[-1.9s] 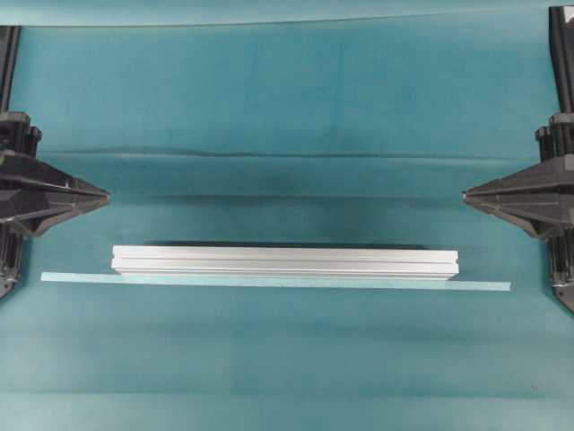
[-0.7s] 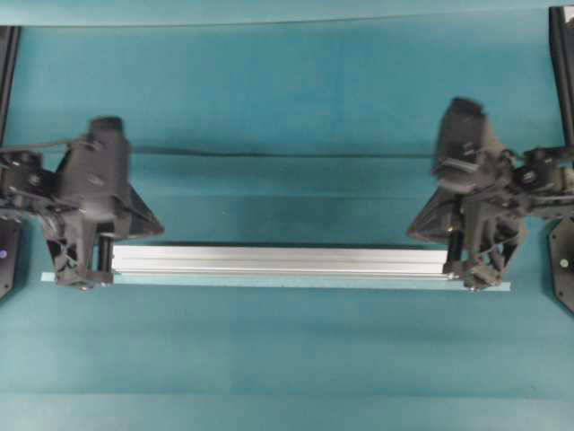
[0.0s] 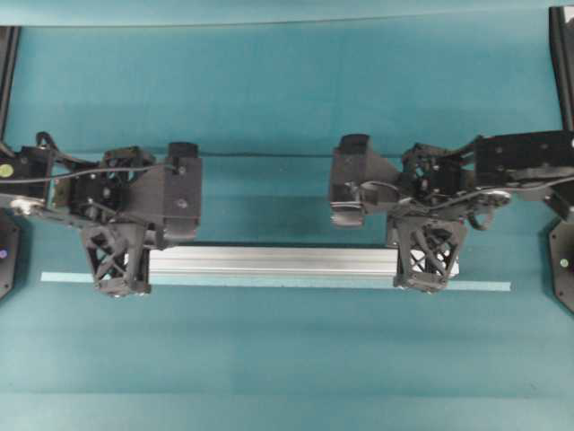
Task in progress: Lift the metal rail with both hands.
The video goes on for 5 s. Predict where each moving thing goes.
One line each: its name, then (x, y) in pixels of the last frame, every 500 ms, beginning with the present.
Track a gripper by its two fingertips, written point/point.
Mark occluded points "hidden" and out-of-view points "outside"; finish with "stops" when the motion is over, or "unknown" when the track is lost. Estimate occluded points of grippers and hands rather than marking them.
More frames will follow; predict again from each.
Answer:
silver metal rail: (285, 262) (285, 262) (285, 262) (285, 262) (285, 262) (285, 262) (285, 262) (285, 259) (283, 254) (282, 246) (282, 230)
robot's left gripper: (188, 245)/(188, 245) (196, 244)/(196, 249) (197, 219)/(189, 280) (196, 226)/(191, 285) (201, 235)/(196, 291) (205, 240)/(200, 294) (205, 250)/(201, 288) (204, 260)/(202, 279) (204, 256)/(201, 276) (191, 242)/(189, 264) (185, 221)/(183, 245)
robot's right gripper: (385, 248)/(385, 245) (385, 254)/(386, 245) (376, 286)/(378, 227) (380, 292)/(381, 234) (378, 298)/(380, 243) (374, 300)/(377, 248) (375, 289)/(376, 257) (376, 283)/(377, 261) (381, 282)/(383, 259) (385, 266)/(387, 241) (397, 255)/(399, 229)

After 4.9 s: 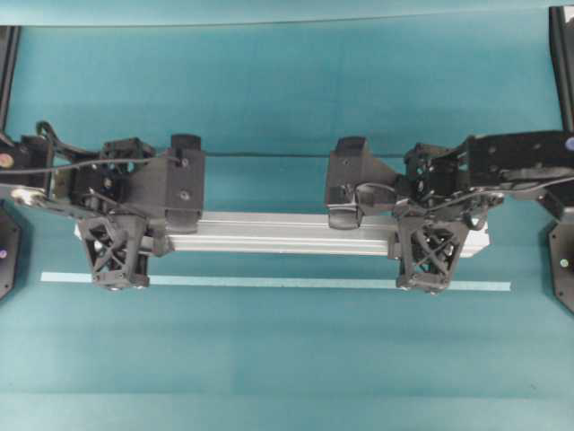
silver metal rail: (282, 233) (283, 220) (283, 199) (282, 173) (283, 149) (286, 145) (288, 157) (290, 186) (289, 213) (287, 230) (284, 247)
robot's left gripper: (186, 225)/(185, 248) (186, 211)/(184, 235) (179, 190)/(178, 217) (172, 168)/(171, 197) (173, 144)/(172, 175) (179, 140)/(178, 172) (178, 149)/(177, 179) (186, 185)/(186, 211) (187, 208)/(186, 231) (190, 225)/(188, 247) (198, 243)/(196, 264)
robot's right gripper: (395, 258)/(397, 233) (401, 244)/(404, 217) (411, 227)/(415, 197) (416, 209)/(421, 178) (418, 182)/(424, 148) (421, 180)/(427, 146) (423, 189)/(429, 156) (410, 216)/(414, 187) (402, 237)/(406, 211) (388, 250)/(391, 226) (380, 263)/(382, 240)

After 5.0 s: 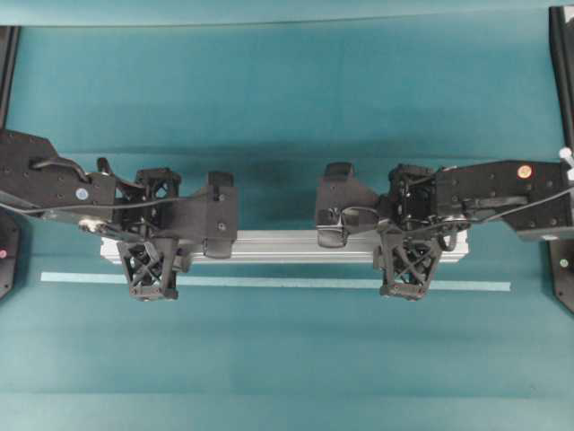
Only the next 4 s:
silver metal rail: (284, 247) (283, 257) (285, 260) stops
robot's left gripper: (198, 243)/(196, 264) (200, 253)/(198, 273) (201, 255)/(199, 275) (204, 257)/(202, 277) (199, 257)/(197, 277) (199, 258)/(197, 278) (198, 258)/(195, 278) (194, 245)/(190, 292) (195, 235)/(191, 290)
robot's right gripper: (380, 263)/(382, 240) (377, 276)/(379, 253) (377, 280)/(379, 257) (380, 281)/(383, 259) (376, 281)/(379, 259) (373, 282)/(376, 259) (370, 282)/(373, 259) (366, 295)/(375, 244) (363, 290)/(371, 236)

